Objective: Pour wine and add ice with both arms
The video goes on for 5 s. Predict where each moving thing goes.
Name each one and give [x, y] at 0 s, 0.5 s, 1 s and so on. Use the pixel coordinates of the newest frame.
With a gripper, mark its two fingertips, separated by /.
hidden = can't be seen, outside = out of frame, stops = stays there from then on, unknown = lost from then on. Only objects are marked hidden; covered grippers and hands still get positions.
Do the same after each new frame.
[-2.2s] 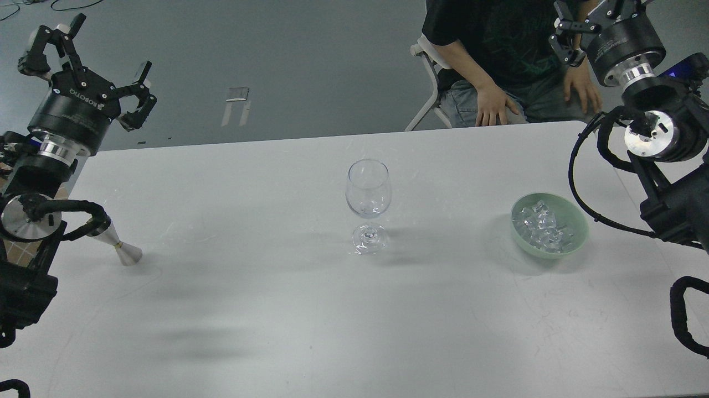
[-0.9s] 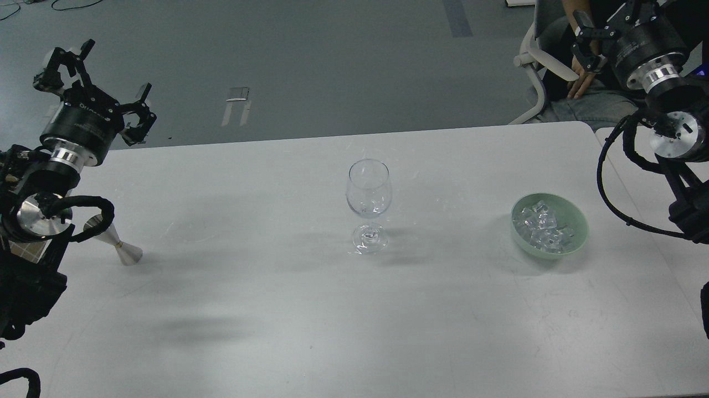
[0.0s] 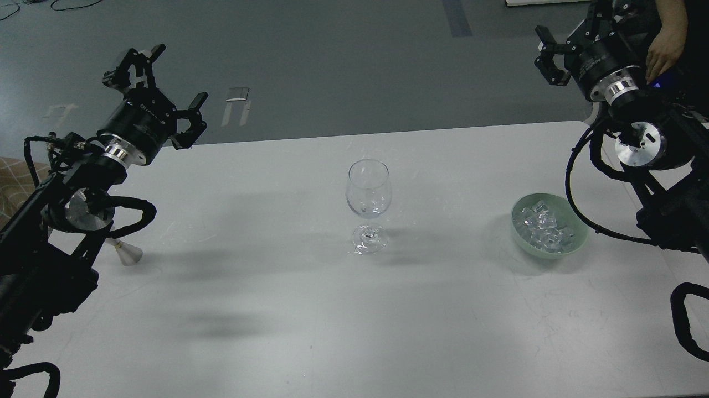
robot's left gripper: [162, 47]/[202, 91] [170, 41]/[209, 85] [164, 47]/[204, 91] [25, 98]/[92, 130] [27, 230]/[91, 240] [66, 262]/[122, 268] [90, 259]/[142, 264] [89, 253]/[140, 257] [90, 246]/[139, 248] [90, 239]/[130, 240] [98, 236]/[130, 238]
robot's right gripper: outside/[541, 29] outside/[536, 36] outside/[539, 38] outside/[534, 47] [558, 7]/[523, 56] stops

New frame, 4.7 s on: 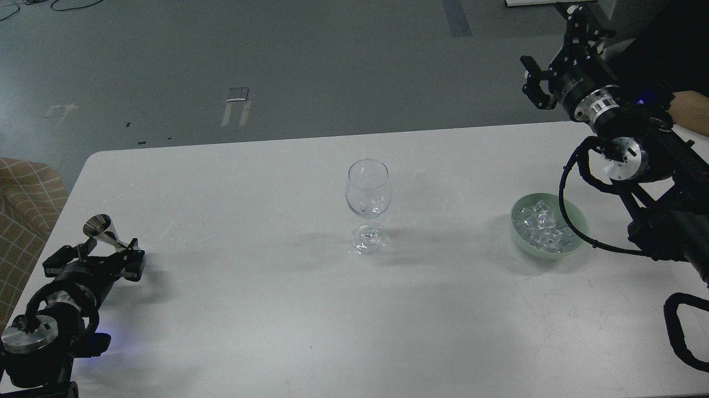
steel jigger: [114, 240] [115, 239] [117, 238] [117, 238] [118, 238] [120, 236] [122, 233] [118, 222] [125, 194] [165, 171] [220, 164]
robot's left gripper: [95, 238]/[132, 241] [99, 231]/[131, 233] [111, 228]/[138, 230] [113, 229]/[135, 231] [116, 228]/[137, 230] [119, 226]/[134, 227] [126, 225]/[128, 225] [123, 216]/[123, 216] [130, 186]/[130, 186] [175, 160]/[175, 160] [225, 153]/[225, 153]
robot's right gripper: [558, 9]/[525, 58] [560, 8]/[527, 57] [562, 8]/[529, 57] [562, 8]/[529, 57] [561, 8]/[529, 57] [564, 7]/[531, 57] [565, 7]/[532, 56] [565, 7]/[532, 56] [568, 6]/[535, 55] [571, 6]/[538, 55] [572, 14]/[539, 63]

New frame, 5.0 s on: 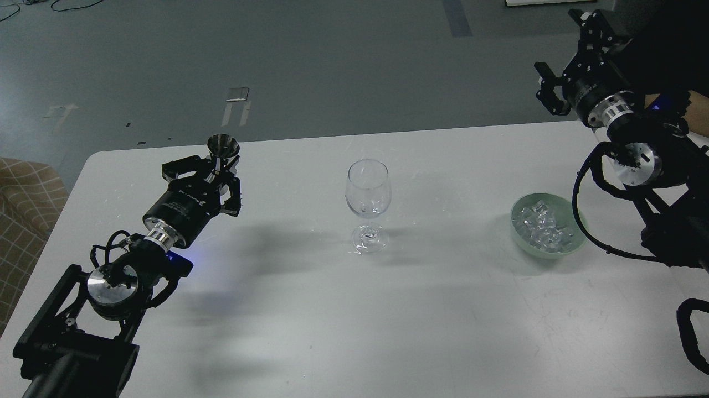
steel jigger: [222, 164] [247, 157] [273, 150] [298, 147] [311, 151] [322, 148] [329, 149] [326, 148] stops
robot's left gripper: [226, 153]/[226, 153] [263, 154]/[263, 154] [284, 141]/[284, 141] [309, 138]/[309, 138] [318, 141]/[318, 141] [318, 136]/[318, 136] [338, 140]/[338, 140] [331, 139]/[331, 139] [331, 134]/[331, 134] stops

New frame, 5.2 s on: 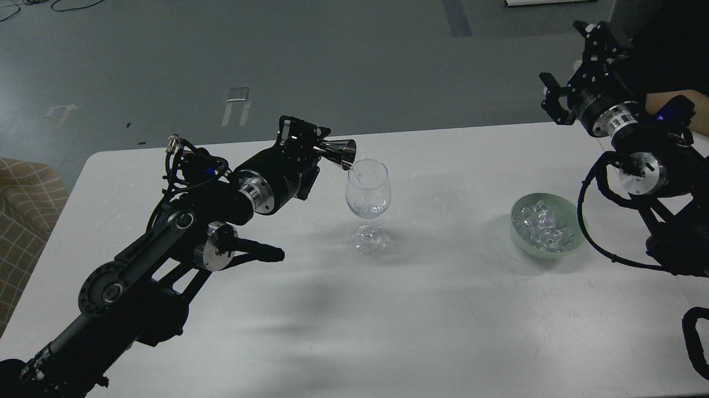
steel jigger: [323, 148] [316, 143] [310, 144] [315, 126] [284, 100] [209, 133] [166, 181] [162, 218] [164, 222] [161, 225] [160, 227]
robot's left gripper: [326, 134]/[326, 134] [318, 127]/[318, 127] [314, 125]/[314, 125] [324, 110]/[324, 110] [287, 80]/[288, 82] [200, 125]/[207, 128] [168, 173]/[177, 176] [161, 203]/[173, 206] [157, 194]/[178, 199] [147, 198]/[171, 203] [146, 202]/[174, 208]
robot's right gripper: [576, 27]/[544, 74] [576, 28]/[544, 75] [576, 29]/[544, 76] [576, 33]/[544, 79] [575, 37]/[544, 83] [574, 38]/[543, 84] [575, 39]/[544, 85] [575, 41]/[544, 86] stops

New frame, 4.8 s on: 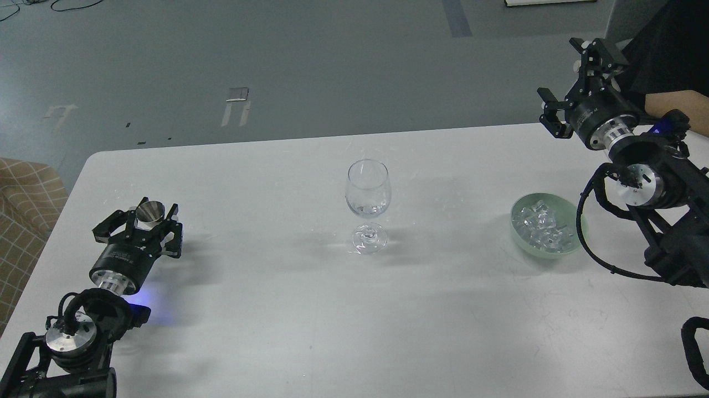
robot's left gripper: [146, 200]/[174, 206] [135, 202]/[178, 212] [128, 208]/[174, 219] [113, 225]/[160, 239] [43, 223]/[96, 246] outside outside [23, 34]/[84, 72] [50, 23]/[111, 62] [64, 23]/[124, 61] [93, 30]/[149, 67]
robot's right gripper: [573, 44]/[542, 90] [573, 44]/[542, 90] [573, 44]/[543, 89] [574, 44]/[544, 89] [582, 42]/[551, 88] [587, 39]/[556, 86] [613, 27]/[581, 76] [653, 35]/[639, 85] [683, 57]/outside [624, 177]/[672, 167] [579, 222]/[621, 215]

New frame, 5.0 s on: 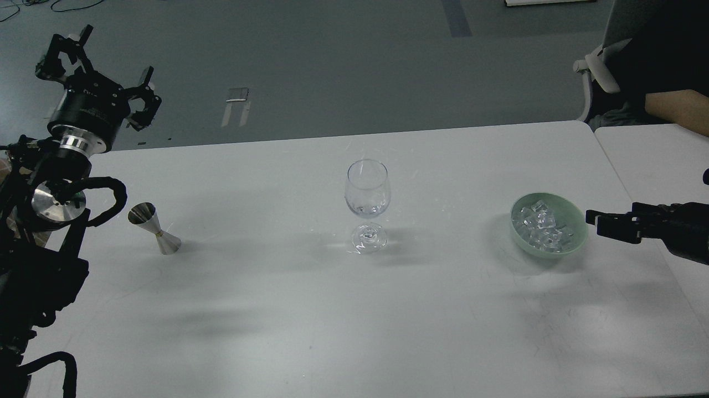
clear ice cube: [544, 222] [544, 222] [544, 222] [544, 222] [543, 222] [543, 222] [548, 223] [574, 195] [499, 174] [414, 154] [380, 150]
robot's left gripper: [92, 29]/[148, 66] [97, 19]/[154, 57] [98, 18]/[155, 56] [101, 16]/[158, 54] [100, 12]/[157, 50] stops
robot's right gripper: [582, 221]/[624, 214] [536, 220]/[574, 211] [535, 225]/[560, 219] [534, 228]/[556, 223] [532, 228]/[553, 223] [535, 231]/[548, 227] [541, 233]/[547, 231] [566, 210]/[573, 208] [511, 116]/[518, 111] [401, 155]/[406, 149] [377, 163]/[383, 157]

